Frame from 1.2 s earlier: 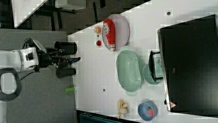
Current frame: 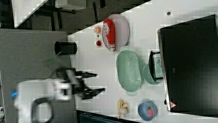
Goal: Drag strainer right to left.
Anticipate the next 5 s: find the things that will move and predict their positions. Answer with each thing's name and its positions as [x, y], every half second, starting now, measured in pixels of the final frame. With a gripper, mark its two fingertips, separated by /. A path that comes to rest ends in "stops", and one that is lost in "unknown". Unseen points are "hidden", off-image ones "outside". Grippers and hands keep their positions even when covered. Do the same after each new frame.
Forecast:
green oval strainer: [129, 71] [129, 71] [129, 71] [128, 71] [123, 72] [118, 73] [112, 74] [106, 73] [100, 73] [95, 74] [91, 75]
black robot gripper: [97, 75]/[105, 89] [111, 70]/[117, 85] [123, 68]/[127, 82] [131, 69]/[133, 82] [124, 70]/[126, 83] [118, 70]/[119, 83] [112, 70]/[113, 82] [106, 70]/[107, 81] [100, 69]/[101, 81] [94, 71]/[96, 82] [90, 72]/[92, 83]

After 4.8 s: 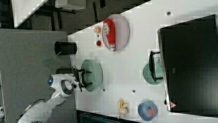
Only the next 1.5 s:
black robot gripper: [91, 72]/[93, 83] [89, 72]/[91, 83] [81, 67]/[84, 79] [68, 58]/[74, 74]

